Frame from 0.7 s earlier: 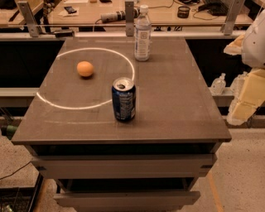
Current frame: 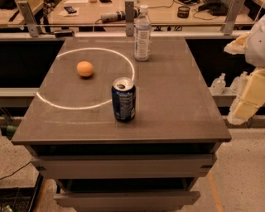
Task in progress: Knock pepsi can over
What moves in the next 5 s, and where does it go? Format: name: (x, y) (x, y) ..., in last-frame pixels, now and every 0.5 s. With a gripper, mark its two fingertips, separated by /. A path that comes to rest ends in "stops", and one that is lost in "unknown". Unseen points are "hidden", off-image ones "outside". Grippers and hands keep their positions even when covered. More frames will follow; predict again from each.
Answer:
two-finger robot gripper: (226, 50)/(231, 121) (223, 57)/(230, 126) (220, 64)/(229, 132) (216, 71)/(226, 139) (207, 76)/(216, 142) (193, 81)/(199, 146) (169, 88)/(171, 151) (153, 85)/(151, 144) (141, 83)/(133, 137) (130, 82)/(119, 133) (121, 87)/(113, 124)

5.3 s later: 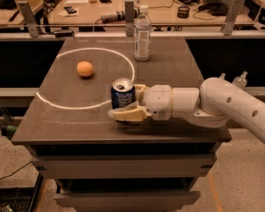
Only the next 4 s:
blue pepsi can: (123, 100) (126, 91) (127, 77) (129, 77) (131, 78) (137, 86) (146, 92) (149, 96) (150, 97)
two-finger robot gripper: (116, 91)/(110, 114) (119, 83)/(115, 104) (122, 72)/(122, 93) (125, 73)/(127, 94) (129, 75)/(132, 95) (135, 83)/(141, 101) (143, 88)/(152, 105) (146, 92)/(154, 109) (146, 94)/(155, 111)

